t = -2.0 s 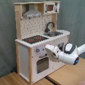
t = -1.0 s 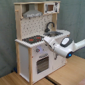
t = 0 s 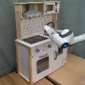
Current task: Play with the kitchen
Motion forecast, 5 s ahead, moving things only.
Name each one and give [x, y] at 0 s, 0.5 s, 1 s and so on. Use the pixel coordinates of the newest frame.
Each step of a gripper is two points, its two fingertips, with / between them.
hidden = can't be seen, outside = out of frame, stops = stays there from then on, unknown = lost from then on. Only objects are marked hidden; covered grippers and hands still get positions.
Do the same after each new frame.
gripper: [45, 27]/[48, 32] [47, 24]/[50, 29] [50, 24]/[52, 30] [52, 25]/[54, 31] [54, 22]/[55, 29] [52, 20]/[53, 28] [51, 17]/[51, 25] [50, 17]/[50, 24] [49, 19]/[48, 26] [50, 20]/[49, 26] [51, 22]/[50, 28]

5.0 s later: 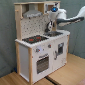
small steel pot: [53, 35] [53, 35] [53, 35] [53, 35] [53, 35] [53, 35] [53, 35] [52, 34] [52, 34] [51, 33] [50, 30]
gripper: [51, 22]/[50, 28] [52, 25]/[52, 30] [55, 28]/[54, 32] [57, 29]/[56, 33] [59, 30]/[57, 33] [57, 31]/[55, 33] [56, 32]/[54, 35] [54, 34]/[53, 36] [53, 35]/[53, 35] [52, 30]/[52, 30] [51, 27]/[51, 27]

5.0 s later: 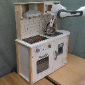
small steel pot: [50, 30] [48, 30] [46, 30] [43, 31] [41, 31] [40, 31] [38, 31] [36, 32] [35, 33] [33, 34] [33, 35]
gripper: [51, 27]/[51, 27] [49, 25]/[49, 25] [46, 26]/[46, 26] [44, 26]/[44, 26] [42, 27]/[42, 27] [40, 27]/[40, 27] [38, 27]/[38, 27] [36, 27]/[36, 27] [35, 28]/[35, 28] [33, 29]/[33, 29] [34, 29]/[34, 29]

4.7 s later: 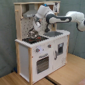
small steel pot: [33, 34] [33, 35] [32, 36] [32, 36] stops
gripper: [33, 29]/[33, 29] [33, 30]/[33, 30] [31, 29]/[33, 33] [29, 30]/[31, 34] [28, 29]/[30, 33] [27, 29]/[30, 34] [28, 28]/[31, 34] [28, 28]/[32, 34] [29, 25]/[33, 32] [29, 23]/[34, 30] [29, 23]/[33, 29]

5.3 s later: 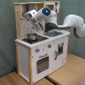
gripper: [28, 20]/[33, 27] [27, 18]/[32, 25] [27, 15]/[32, 22] [25, 17]/[31, 23] [24, 21]/[29, 26] [25, 27]/[31, 31] [28, 31]/[34, 34] [32, 35]/[37, 38] [35, 39]/[40, 41] [38, 43]/[43, 45] [39, 45]/[44, 46]

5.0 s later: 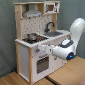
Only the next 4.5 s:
gripper: [39, 45]/[44, 46] [41, 46]/[47, 47] [43, 47]/[48, 49] [43, 47]/[48, 50] [43, 47]/[47, 51] [42, 49]/[46, 53] [42, 49]/[44, 54] [41, 48]/[43, 54] [40, 48]/[41, 55] [40, 49]/[40, 55]

